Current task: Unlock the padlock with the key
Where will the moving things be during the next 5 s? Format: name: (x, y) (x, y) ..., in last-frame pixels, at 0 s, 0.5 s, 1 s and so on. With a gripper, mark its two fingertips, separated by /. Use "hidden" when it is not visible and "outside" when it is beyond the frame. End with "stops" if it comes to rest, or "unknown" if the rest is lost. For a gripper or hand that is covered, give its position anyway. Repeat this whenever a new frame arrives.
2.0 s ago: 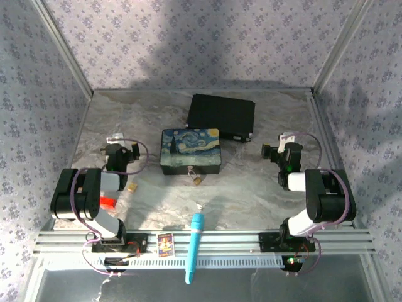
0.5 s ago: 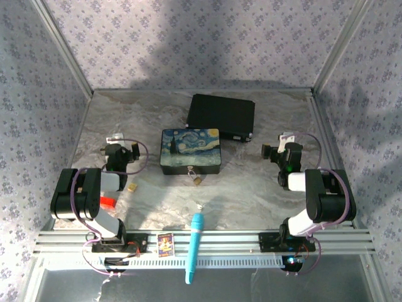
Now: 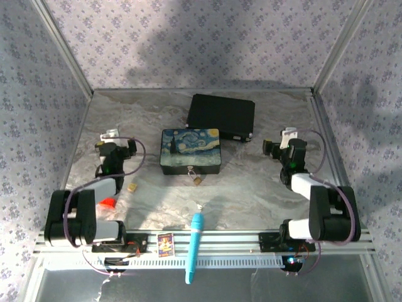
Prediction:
small silver key: (200, 206) (200, 206) (200, 206) (200, 206) (200, 206) (200, 206) (200, 206) (200, 205) (200, 201) (196, 190) (190, 179)
robot's left gripper: (106, 143)/(128, 139) (114, 146)/(131, 135) (150, 168)/(166, 158) (162, 182)/(178, 172) (164, 184)/(180, 174) (162, 184)/(178, 174) (160, 184)/(177, 175) (158, 184)/(175, 174) (172, 182)/(184, 172) (179, 187)/(186, 172) (190, 186)/(191, 166)
robot's right gripper: (269, 140)/(290, 140) (271, 131)/(292, 135) (229, 166)/(245, 164) (208, 201)/(217, 195) (202, 205)/(208, 199) (201, 206)/(205, 203) (200, 207)/(203, 205) (201, 206)/(201, 206) (203, 198)/(204, 198) (199, 189)/(199, 189) (192, 176)/(192, 176)

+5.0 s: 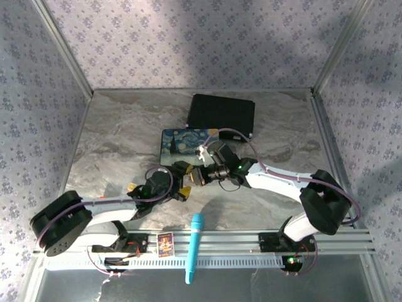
small silver key: (190, 179) (189, 178) (187, 177) (187, 170) (186, 163) (185, 158) (185, 157) (186, 156) (195, 161) (208, 171) (211, 176)
robot's left gripper: (190, 186)/(191, 166) (191, 180)/(190, 167) (186, 179)/(185, 172) (183, 174)/(183, 174) (182, 160)/(182, 160) (184, 155)/(184, 155) (182, 152)/(182, 152) (183, 153)/(183, 153) (177, 159)/(185, 152) (178, 179)/(194, 170) (184, 179)/(198, 173)
robot's right gripper: (192, 176)/(192, 176) (187, 176)/(188, 175) (189, 176)/(189, 176) (190, 176)/(190, 176) (188, 163)/(196, 163) (187, 157)/(190, 158) (185, 158)/(186, 159) (188, 160)/(188, 160) (196, 162)/(197, 162) (213, 175)/(213, 175) (215, 178)/(215, 178)

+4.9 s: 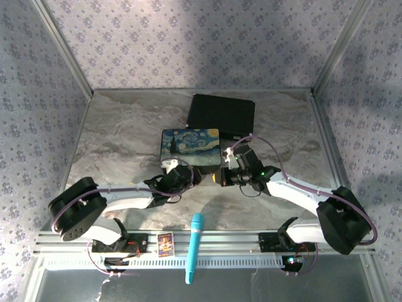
small silver key: (211, 176) (211, 177) (210, 180) (209, 183) (205, 186) (205, 184) (205, 182) (204, 182) (204, 182) stops
brass padlock: hidden hidden hidden hidden (195, 176) (198, 174) (199, 174) (199, 174) (199, 174) stops
robot's left gripper: (183, 180)/(197, 174) (188, 180)/(198, 176) (192, 180)/(197, 177) (196, 179)/(197, 178) (195, 177)/(197, 176) (199, 175)/(200, 174) (199, 175)/(200, 174) (199, 174)/(200, 173) (200, 174)/(201, 173) stops
robot's right gripper: (214, 177)/(215, 177) (214, 180)/(215, 180) (213, 182)/(214, 182) (212, 185)/(212, 185) (208, 189)/(208, 189) (208, 186)/(208, 186) (206, 186)/(207, 186) (207, 184)/(207, 184) (207, 184)/(207, 184) (207, 182)/(207, 183) (208, 181)/(208, 181)

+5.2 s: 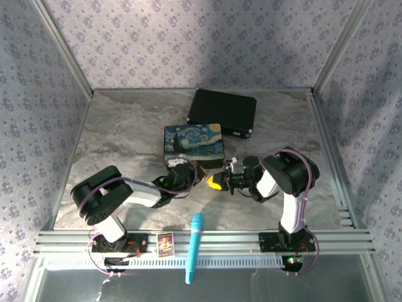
robot's right gripper: (208, 181)/(208, 181) (207, 181)/(207, 181) (208, 181)/(208, 181) (209, 180)/(209, 180) (210, 180)/(210, 180) (211, 180)/(211, 180) (211, 177)/(211, 177) (210, 175)/(210, 175) (210, 175)/(211, 177) (211, 179)/(211, 179) (214, 176)/(219, 180)

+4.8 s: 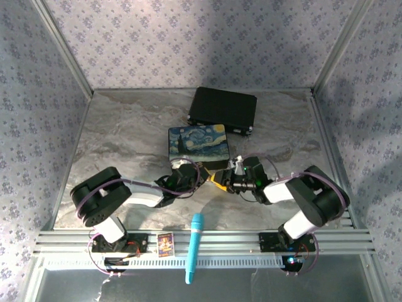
small silver key: (210, 178) (212, 181) (213, 182) (210, 184) (209, 182) (211, 181) (212, 181) (212, 182) (210, 187) (206, 190) (202, 191)
brass padlock: (206, 172) (208, 173) (208, 174) (206, 176) (205, 176) (207, 175) (208, 174) (208, 175) (206, 179) (203, 182) hidden
robot's left gripper: (207, 174)/(208, 174) (209, 174)/(210, 174) (208, 176)/(209, 175) (208, 178)/(209, 177) (207, 177)/(208, 176) (209, 177)/(210, 176) (210, 177)/(210, 176) (209, 177)/(210, 177) (207, 180)/(208, 179) (202, 183)/(203, 182) (196, 183)/(199, 182)
robot's right gripper: (212, 178)/(216, 182) (221, 182)/(229, 185) (218, 185)/(229, 177) (211, 187)/(216, 181) (211, 183)/(212, 181) (214, 183)/(214, 182) (215, 182)/(219, 180) (215, 182)/(219, 180) (215, 175)/(225, 172) (221, 155)/(237, 155) (219, 155)/(233, 155)

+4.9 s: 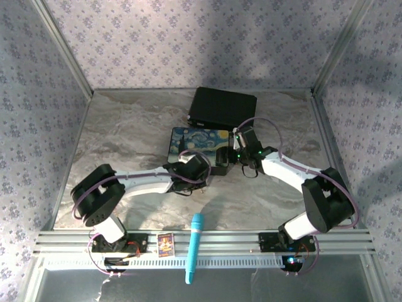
small silver key: (203, 191) (199, 192) (195, 191) (193, 191) hidden hidden hidden hidden hidden (188, 193) hidden
robot's left gripper: (198, 182)/(200, 182) (195, 183)/(199, 183) (191, 183)/(194, 183) (188, 182)/(193, 182) (186, 184)/(190, 185) (183, 189)/(190, 190) (186, 194)/(192, 195) (179, 187)/(197, 191) (162, 173)/(185, 169) (149, 172)/(166, 161) (151, 172)/(168, 160)
robot's right gripper: (219, 155)/(234, 155) (218, 155)/(232, 155) (217, 154)/(231, 155) (215, 154)/(229, 155) (214, 154)/(228, 154) (213, 154)/(227, 155) (213, 154)/(227, 155) (214, 154)/(231, 155) (215, 151)/(234, 149) (193, 187)/(207, 180) (186, 190)/(196, 185)

